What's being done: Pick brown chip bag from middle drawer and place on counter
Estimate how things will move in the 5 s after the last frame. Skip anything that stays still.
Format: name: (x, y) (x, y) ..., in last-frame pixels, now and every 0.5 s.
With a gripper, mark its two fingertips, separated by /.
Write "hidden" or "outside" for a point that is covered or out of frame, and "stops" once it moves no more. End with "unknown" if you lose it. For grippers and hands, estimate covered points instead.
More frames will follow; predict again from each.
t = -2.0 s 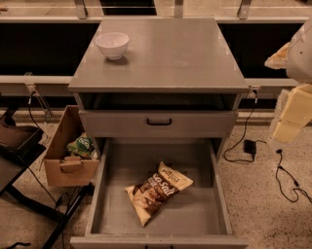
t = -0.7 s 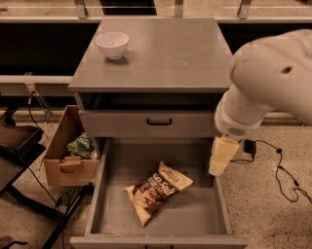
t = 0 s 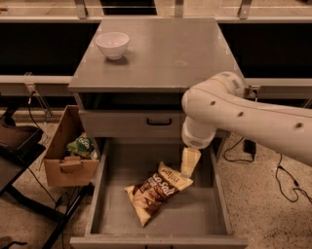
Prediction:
robot gripper: (186, 176)/(188, 139) (185, 177)/(187, 141) (170, 187)/(173, 153) (154, 198)/(157, 168) (146, 207)/(150, 177) (140, 214)/(145, 184) (138, 219)/(142, 189) (134, 210)/(138, 198) (134, 210)/(137, 197) (135, 214)/(138, 194) (138, 220)/(138, 191)

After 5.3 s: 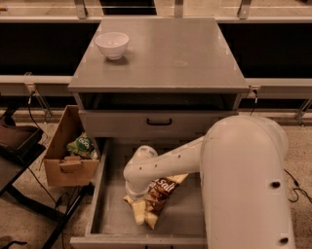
brown chip bag: (156, 193) (156, 193) (156, 193) (154, 193) (153, 194) (152, 197) (153, 198) (154, 197) (156, 191) (160, 184) (175, 169)
robot gripper: (140, 223)/(138, 189) (157, 217)/(146, 184) (174, 210)/(153, 178) (170, 209)/(151, 178) (166, 209)/(150, 178) (161, 205)/(149, 182) (159, 201)/(150, 186) (158, 199)/(151, 187) (160, 194)/(154, 182) (162, 186)/(158, 176) (175, 171)/(171, 160)

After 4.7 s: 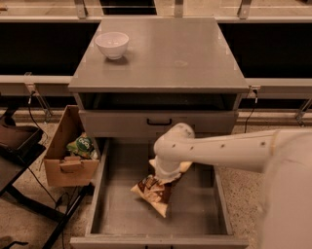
brown chip bag: (161, 181) (179, 160) (191, 134) (218, 94) (231, 71) (236, 56) (241, 40) (231, 32) (222, 29) (212, 14) (209, 10)
robot gripper: (163, 184)/(159, 174) (178, 162)/(174, 151) (189, 134)/(185, 122) (214, 92)/(209, 78) (225, 67)/(220, 52) (229, 51)/(225, 37) (234, 35)/(230, 21) (226, 28)/(224, 15) (217, 24)/(216, 12) (208, 11)/(207, 2) (203, 6)/(203, 0)

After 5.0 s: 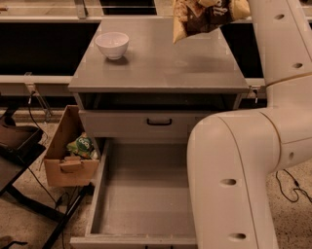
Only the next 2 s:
brown chip bag: (209, 10) (211, 20) (217, 52) stops
robot gripper: (203, 6)/(203, 0) (203, 8)/(204, 0) (199, 14)/(204, 0) (198, 23)/(206, 0) (207, 18)/(216, 0)

